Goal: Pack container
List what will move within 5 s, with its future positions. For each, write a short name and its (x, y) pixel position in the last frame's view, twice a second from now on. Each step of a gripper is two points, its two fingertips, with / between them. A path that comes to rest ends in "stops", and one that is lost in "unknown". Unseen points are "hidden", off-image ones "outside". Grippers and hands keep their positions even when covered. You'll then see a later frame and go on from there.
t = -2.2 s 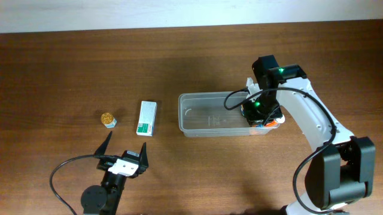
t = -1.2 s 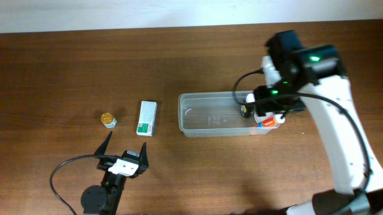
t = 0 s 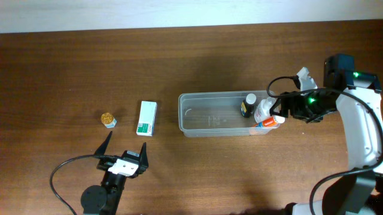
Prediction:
robot's right gripper: (271, 111)/(290, 115) (269, 113)/(287, 117) (269, 117)/(286, 121) (273, 117)/(283, 120) (274, 117)/(281, 119) (274, 117)/(279, 118) (278, 112)/(282, 113) (278, 112)/(284, 113) (273, 114)/(279, 114) (273, 112)/(280, 112) (271, 111)/(278, 111)

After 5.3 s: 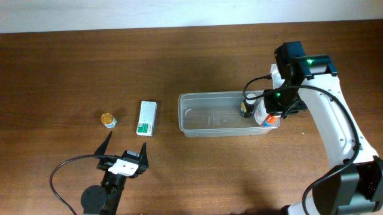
robot's right gripper: (271, 113)/(278, 112) (270, 119)/(276, 118) (268, 118)/(277, 117) (267, 118)/(276, 117) (259, 117)/(280, 116) (271, 86)/(301, 93) (315, 68)/(343, 84) (324, 77)/(353, 92) (318, 87)/(347, 102) stops

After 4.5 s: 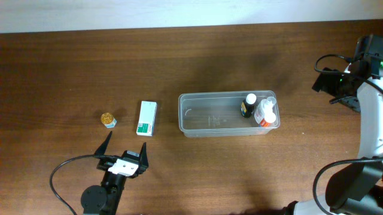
robot's left gripper: (112, 133)/(143, 143) (111, 128)/(144, 139) (110, 112)/(143, 123) (129, 93)/(156, 100) (127, 101)/(153, 102) (134, 113)/(160, 114) (131, 116)/(157, 117) (132, 119)/(158, 119) stops

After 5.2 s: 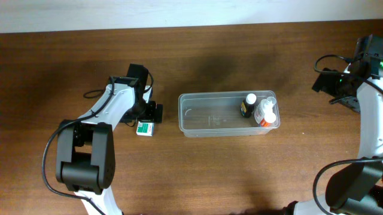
white and green medicine box: (147, 118) (147, 118) (147, 118) (147, 118) (146, 118) (146, 118) (145, 99) (171, 79) (206, 102) (215, 119) (215, 125)
robot's left gripper: (133, 121)/(158, 121) (132, 122)/(158, 122) (134, 122)/(159, 123) (137, 121)/(156, 122) (140, 121)/(153, 121) (141, 121)/(153, 121) (139, 102)/(152, 103) (163, 71)/(173, 76) (206, 91)/(214, 102) (218, 102)/(223, 115) (215, 92)/(224, 112)

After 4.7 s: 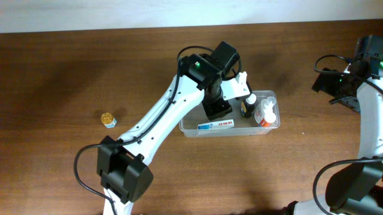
robot's left gripper: (217, 97)/(224, 114) (214, 97)/(220, 110) (175, 68)/(199, 85) (98, 86)/(128, 79) (94, 112)/(120, 98) (101, 129)/(125, 114) (96, 129)/(120, 115) (96, 131)/(121, 117) (99, 130)/(117, 120) (101, 127)/(115, 120) (103, 125)/(112, 120)

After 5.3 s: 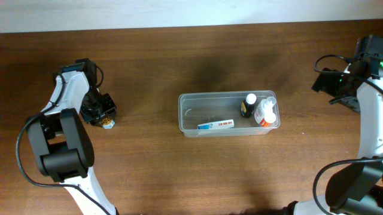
small jar with gold lid: (107, 121) (114, 90) hidden hidden (212, 112) (212, 112) (211, 111) (210, 113) (213, 113) (218, 113) (223, 113)
robot's left gripper: (103, 125)/(113, 120) (111, 93)/(121, 89) (179, 82)/(190, 83) (210, 101)/(221, 105) (208, 111)/(218, 115) (209, 111)/(219, 114) (207, 111)/(216, 115) (207, 111)/(217, 115) (206, 112)/(216, 116) (205, 110)/(218, 116) (205, 102)/(219, 108)

